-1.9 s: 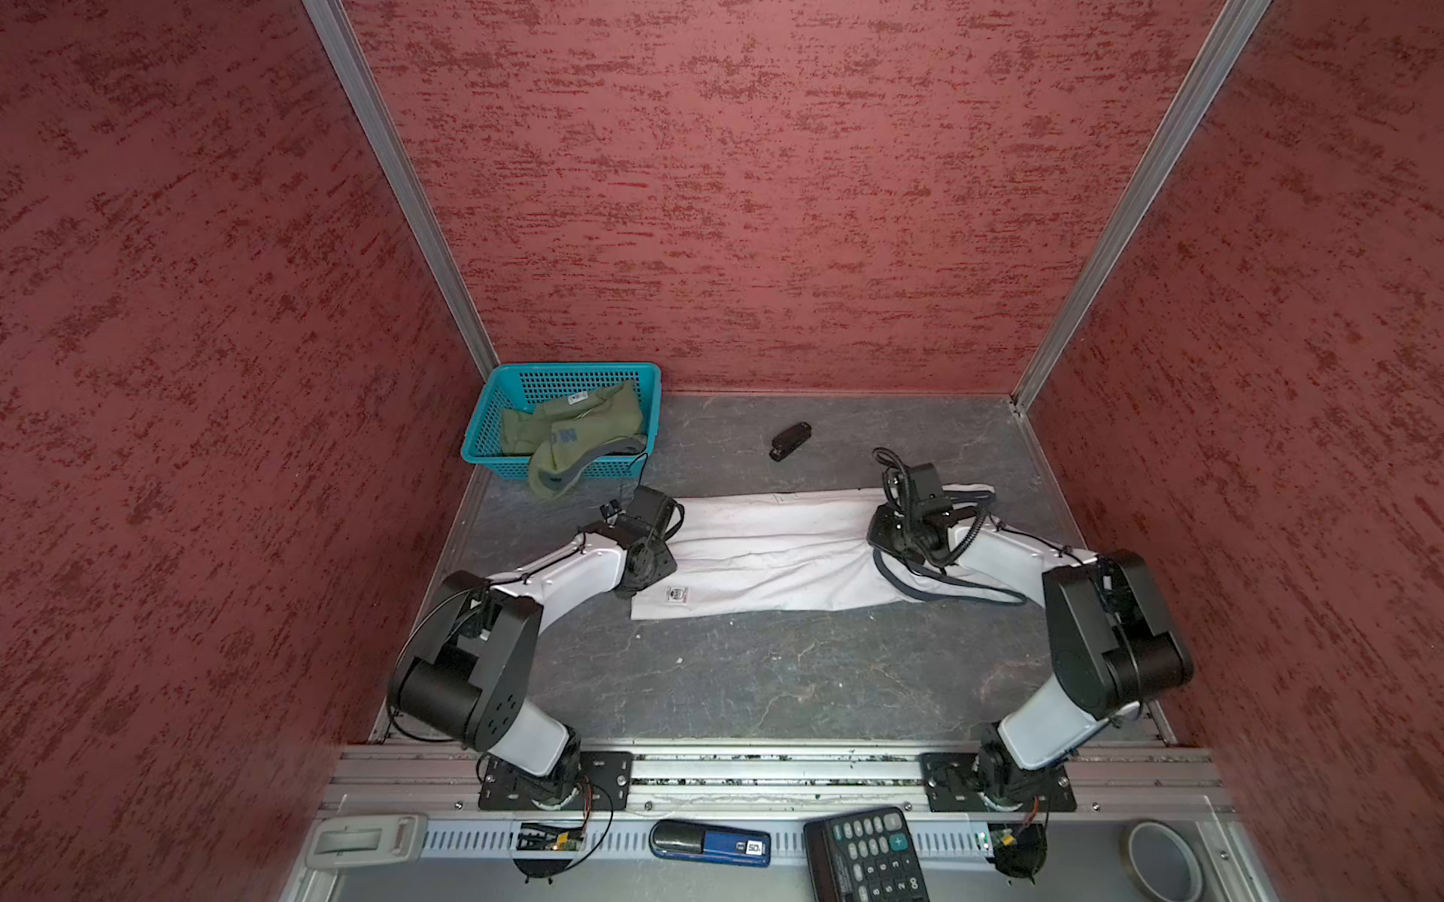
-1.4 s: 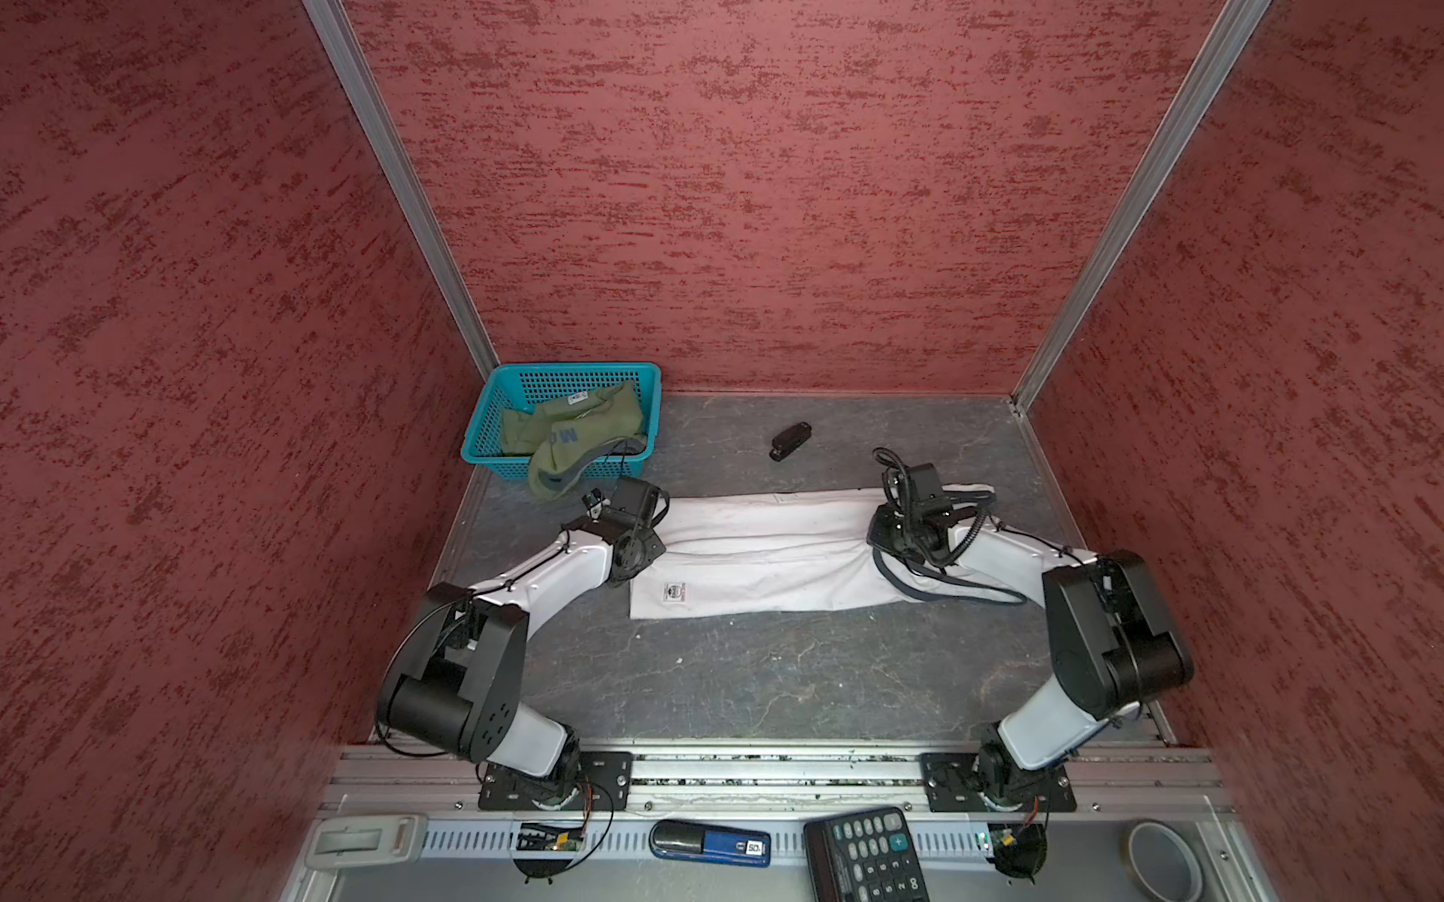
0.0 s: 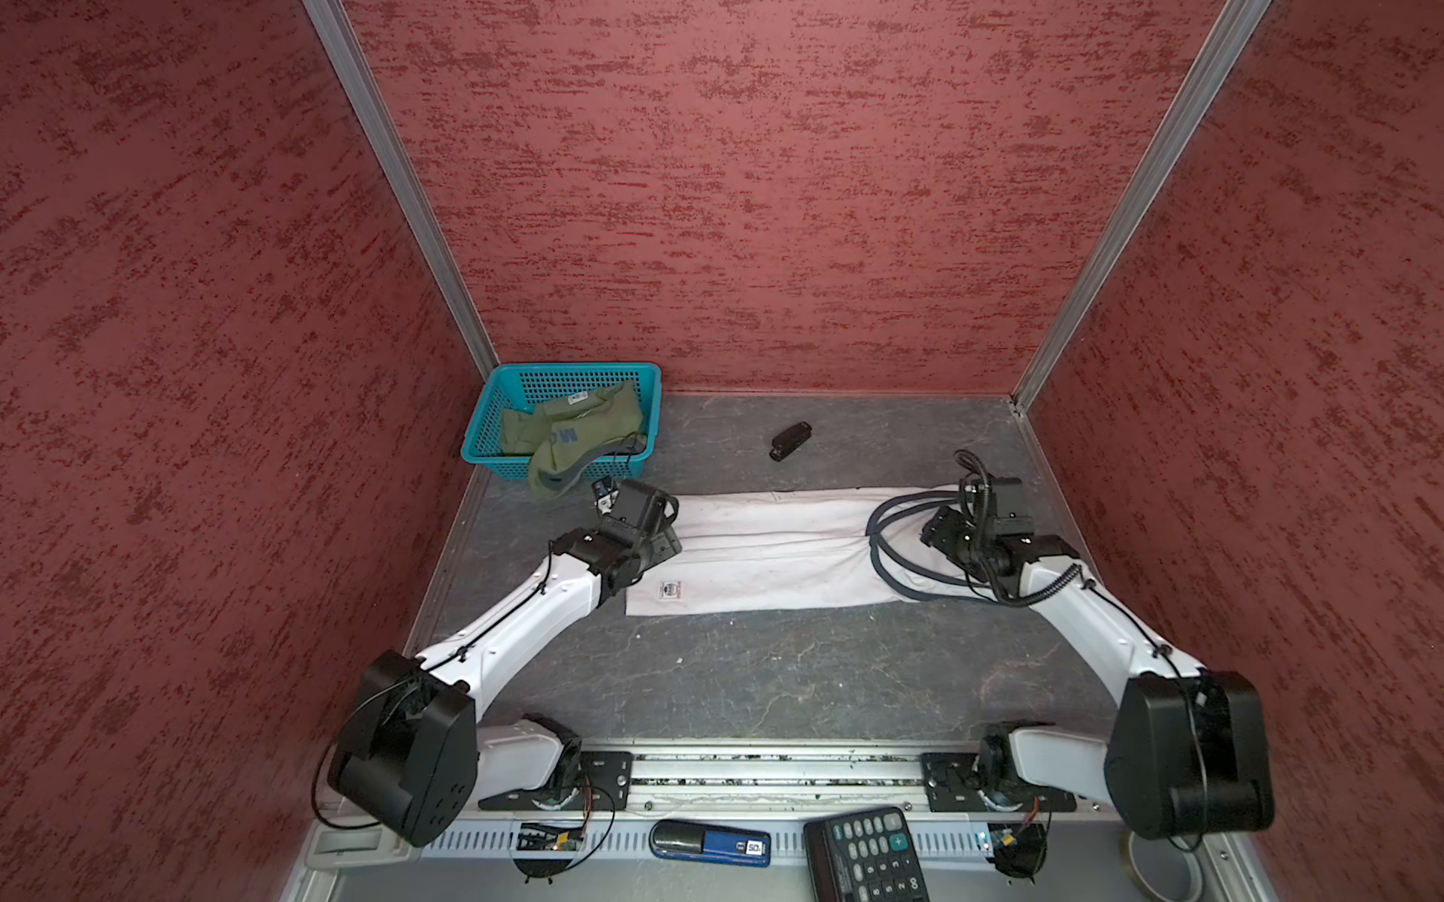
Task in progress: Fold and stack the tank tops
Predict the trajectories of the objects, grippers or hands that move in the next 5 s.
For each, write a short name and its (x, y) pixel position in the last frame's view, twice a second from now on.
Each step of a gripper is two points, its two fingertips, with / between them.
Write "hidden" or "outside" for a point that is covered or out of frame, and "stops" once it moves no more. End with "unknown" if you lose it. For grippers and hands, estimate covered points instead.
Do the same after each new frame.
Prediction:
robot's left gripper: (627, 554)/(665, 535) (681, 571)/(718, 559) (677, 563)/(713, 549) (676, 563)/(711, 548) (666, 564)/(700, 545) (667, 568)/(703, 550) (665, 573)/(702, 556) (661, 582)/(700, 566) (651, 555)/(687, 544) (646, 579)/(682, 569) (729, 638)/(771, 638)
robot's right gripper: (924, 527)/(958, 551) (964, 564)/(989, 595) (968, 564)/(986, 587) (974, 545)/(983, 555) (973, 544)/(992, 562) (960, 517)/(993, 550) (946, 511)/(977, 545) (946, 498)/(972, 527) (887, 543)/(921, 562) (866, 542)/(901, 558) (913, 492)/(948, 510)

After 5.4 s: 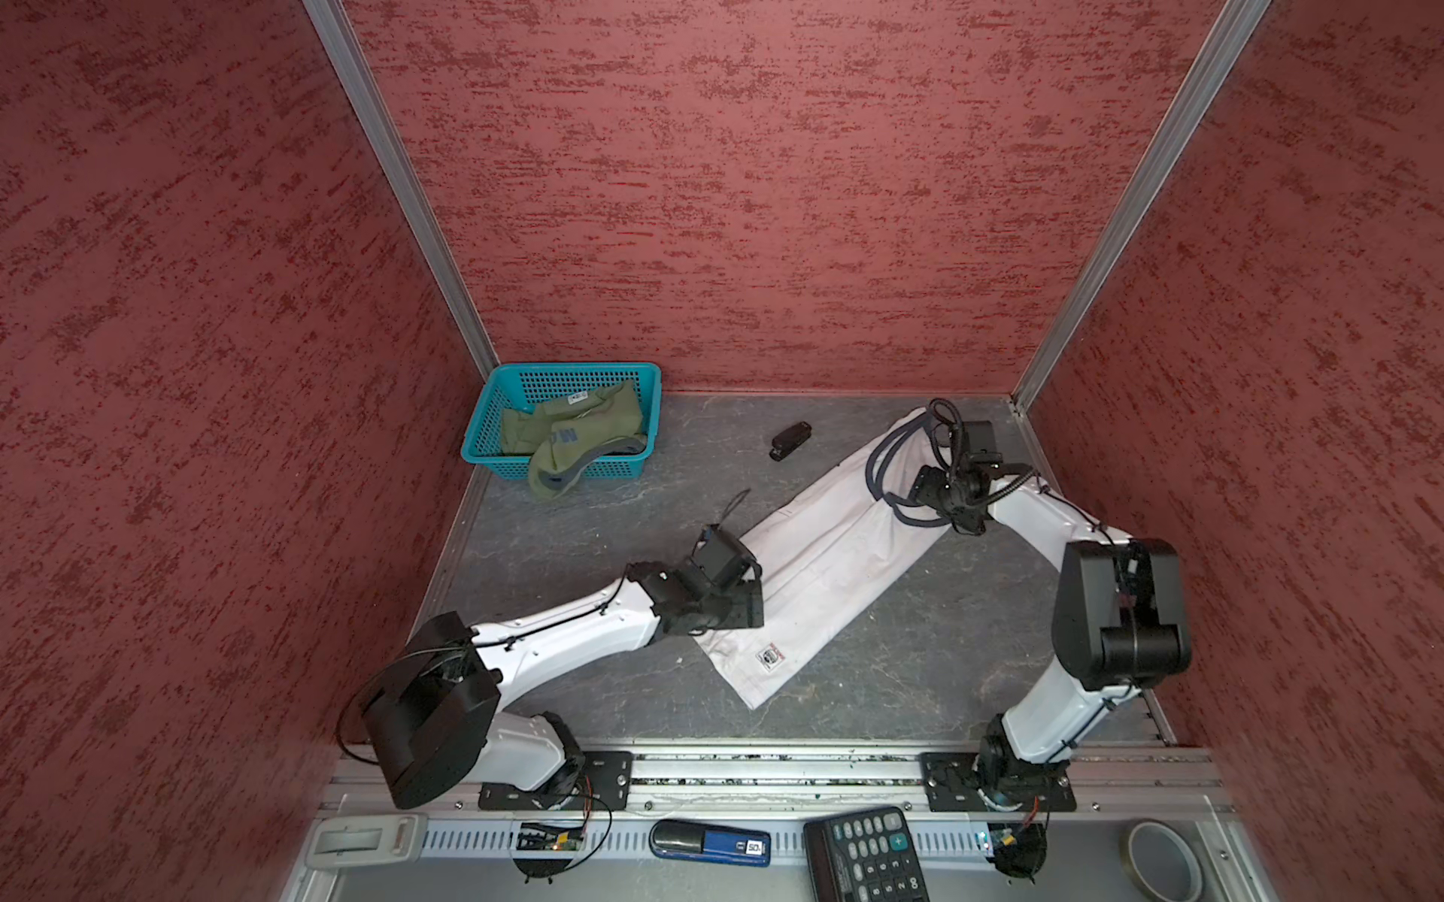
white tank top with navy trim: (821, 555) (832, 553) (857, 556) (866, 561) (861, 563) (860, 564) (860, 564) (867, 533) (874, 504) stops
robot's left gripper: (713, 611)/(761, 608) (688, 604)/(732, 601) (759, 663)/(805, 675) (726, 635)/(773, 637) (714, 647)/(753, 644) (724, 664)/(758, 663) (743, 673)/(761, 673) (775, 617)/(780, 617) (807, 503)/(811, 502) (835, 472)/(837, 471) (835, 469)/(837, 468)
robot's right gripper: (913, 494)/(951, 512) (861, 538)/(899, 550) (879, 505)/(915, 518) (883, 526)/(923, 542) (865, 668)/(903, 686) (883, 712)/(914, 729) (884, 720)/(892, 725) (882, 663)/(882, 663) (933, 550)/(933, 551) (946, 519)/(946, 520) (939, 514)/(939, 514)

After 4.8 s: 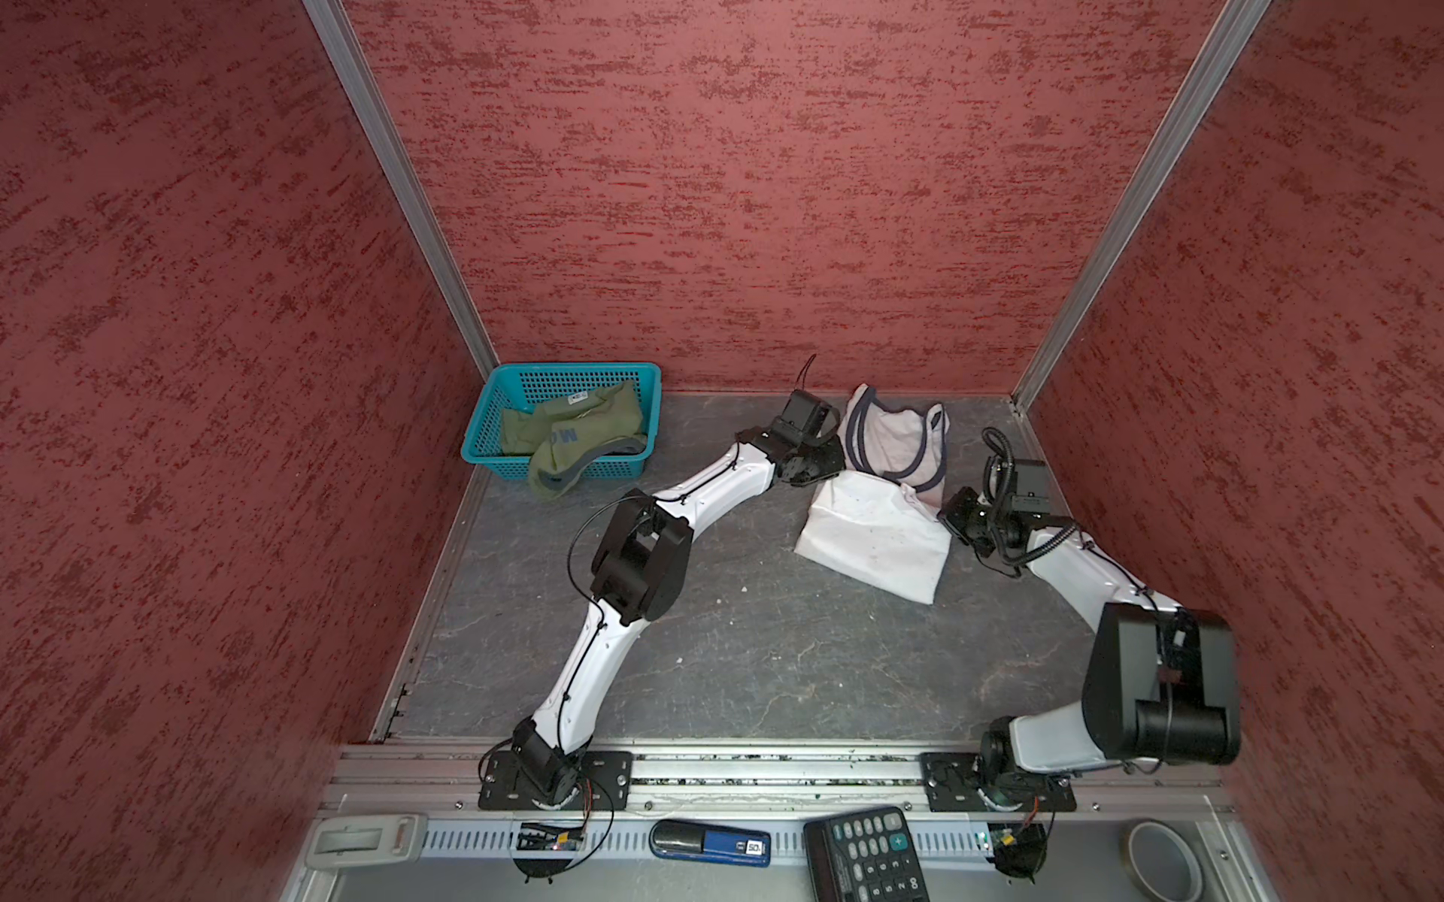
white tank top with navy trim: (880, 496) (880, 494) (880, 494) (880, 494) (880, 494) (878, 494) (878, 494) (873, 497) (856, 511) (849, 543) (848, 554)
robot's left gripper: (840, 465)/(842, 465) (833, 469)/(836, 468) (825, 464)/(840, 458) (813, 489)/(844, 484) (812, 531)/(842, 529) (784, 557)/(815, 554) (787, 548)/(815, 544) (807, 558)/(822, 557) (795, 586)/(798, 586) (790, 631)/(796, 630) (759, 656)/(783, 654)
robot's right gripper: (941, 515)/(941, 515) (936, 509)/(936, 509) (930, 499)/(944, 514) (933, 492)/(954, 511) (916, 505)/(933, 519) (908, 503)/(926, 518) (914, 540)/(939, 561) (906, 579)/(920, 592) (905, 597)/(908, 599) (906, 621)/(909, 623) (896, 652)/(915, 667)

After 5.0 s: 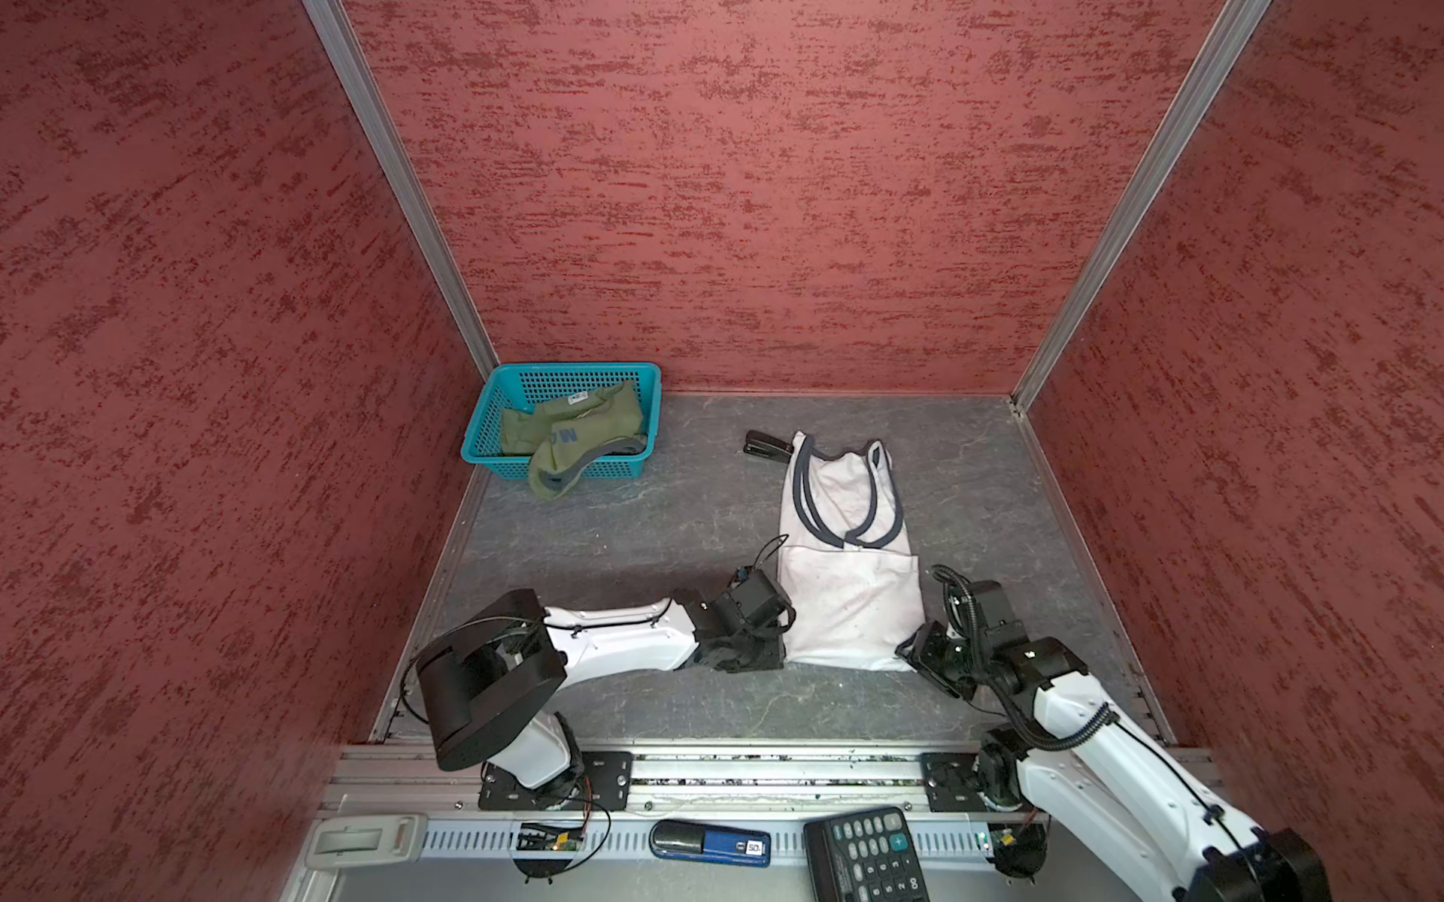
white tank top with navy trim: (848, 555) (848, 555) (848, 555) (853, 551) (849, 540) (840, 524) (836, 522) (835, 522) (835, 523) (836, 526) (844, 543)
robot's left gripper: (759, 657)/(785, 655) (768, 666)/(793, 667) (783, 657)/(788, 657) (807, 626)/(807, 626) (795, 562)/(795, 562) (795, 481)/(795, 481) (794, 460)/(796, 459) (781, 434)/(797, 423) (764, 480)/(795, 467) (772, 489)/(797, 480) (785, 533)/(802, 528)
robot's right gripper: (896, 652)/(915, 668) (906, 660)/(925, 675) (909, 660)/(912, 662) (922, 621)/(924, 623) (919, 563)/(921, 564) (900, 484)/(901, 485) (888, 473)/(892, 477) (882, 442)/(896, 455) (880, 470)/(903, 486) (876, 477)/(893, 489) (894, 501)/(906, 509)

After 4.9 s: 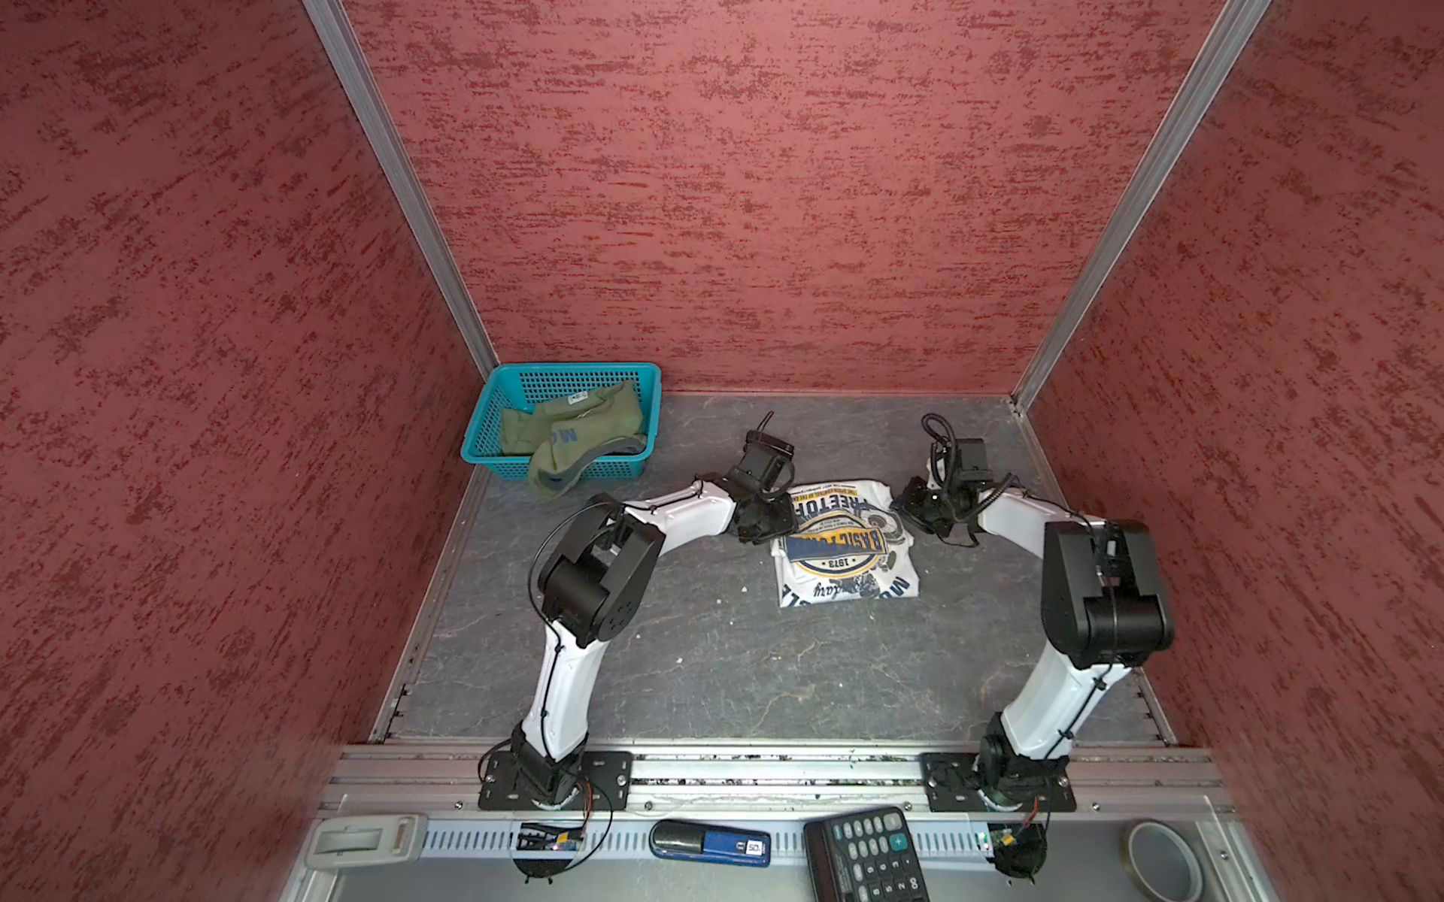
white tank top with navy trim: (844, 543) (844, 543) (844, 543) (835, 536) (840, 530) (865, 510) (891, 490) (914, 472) (930, 465) (945, 457) (958, 459)
robot's left gripper: (780, 530)/(798, 525) (763, 504)/(787, 495) (783, 497)/(788, 495) (775, 491)/(775, 491) (747, 492)/(774, 480) (686, 544)/(732, 525) (647, 562)/(692, 539) (624, 567)/(667, 541) (614, 570)/(657, 543) (610, 570)/(653, 543) (610, 554)/(653, 527)
robot's right gripper: (893, 505)/(903, 512) (885, 477)/(908, 491) (885, 486)/(889, 488) (885, 487)/(885, 487) (884, 474)/(911, 488) (830, 512)/(879, 519) (844, 522)/(893, 528) (920, 461)/(968, 465) (934, 458)/(984, 459) (888, 471)/(935, 470) (920, 485)/(969, 487)

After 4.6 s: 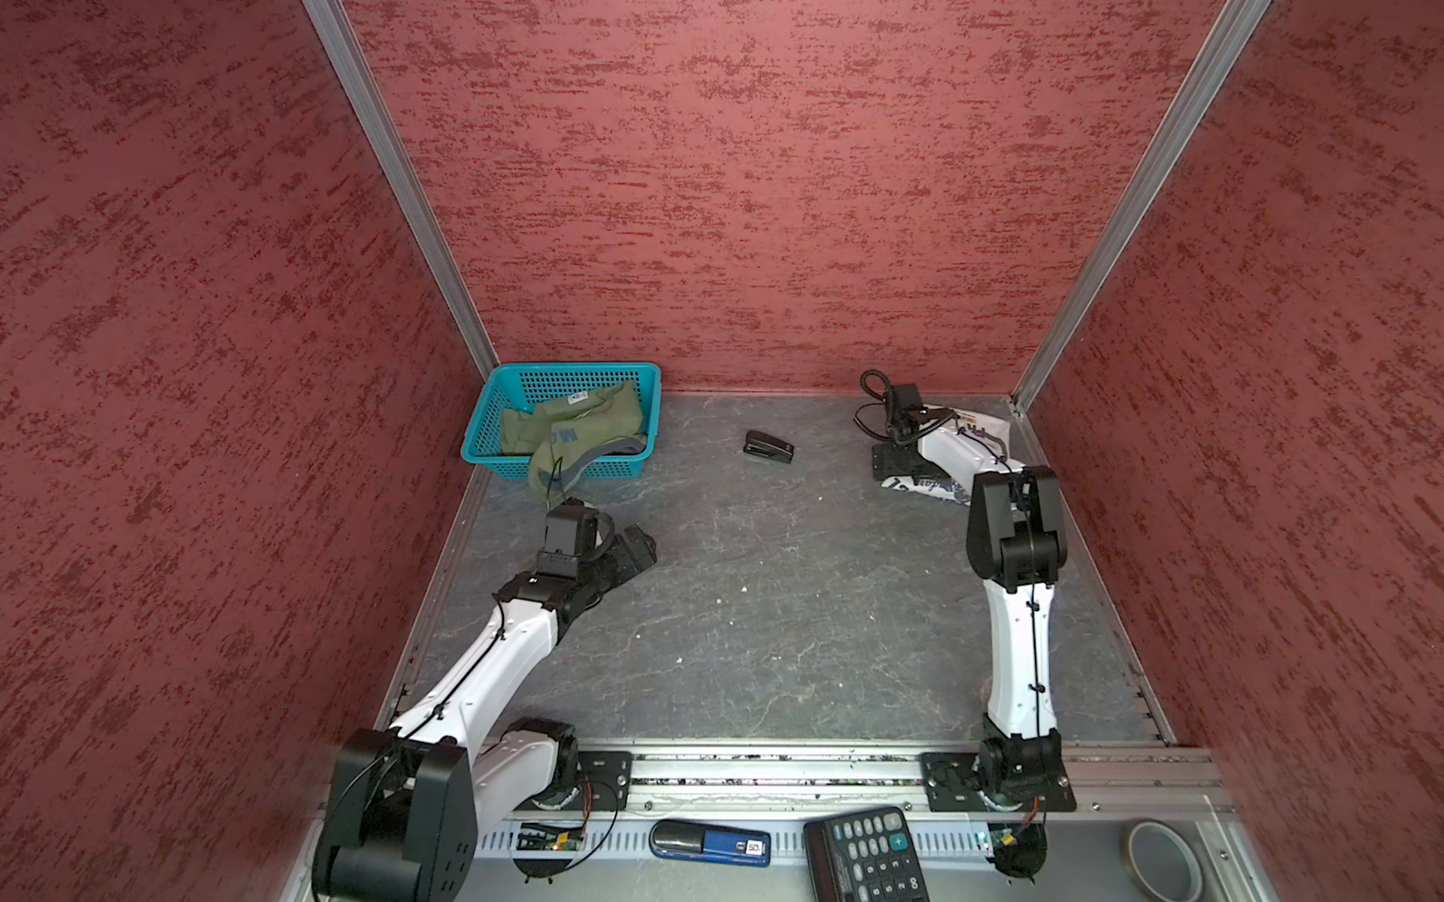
olive green tank top: (573, 433) (573, 433) (573, 433) (573, 433) (569, 421) (588, 417) (682, 510) (740, 604) stops
robot's left gripper: (610, 571)/(653, 543) (611, 545)/(655, 518) (576, 470)/(625, 442) (548, 439)/(588, 419) (579, 418)/(580, 417) (550, 276)/(551, 275) (664, 354)/(665, 354) (604, 537)/(657, 518) (655, 635)/(696, 625) (688, 631)/(690, 631) (651, 595)/(652, 594)
robot's right gripper: (891, 472)/(938, 471) (925, 485)/(974, 487) (911, 461)/(962, 476) (871, 531)/(911, 548) (868, 536)/(907, 553) (869, 527)/(907, 547) (874, 503)/(911, 522) (843, 530)/(883, 545) (812, 571)/(856, 576) (802, 584)/(843, 587) (785, 576)/(794, 576)

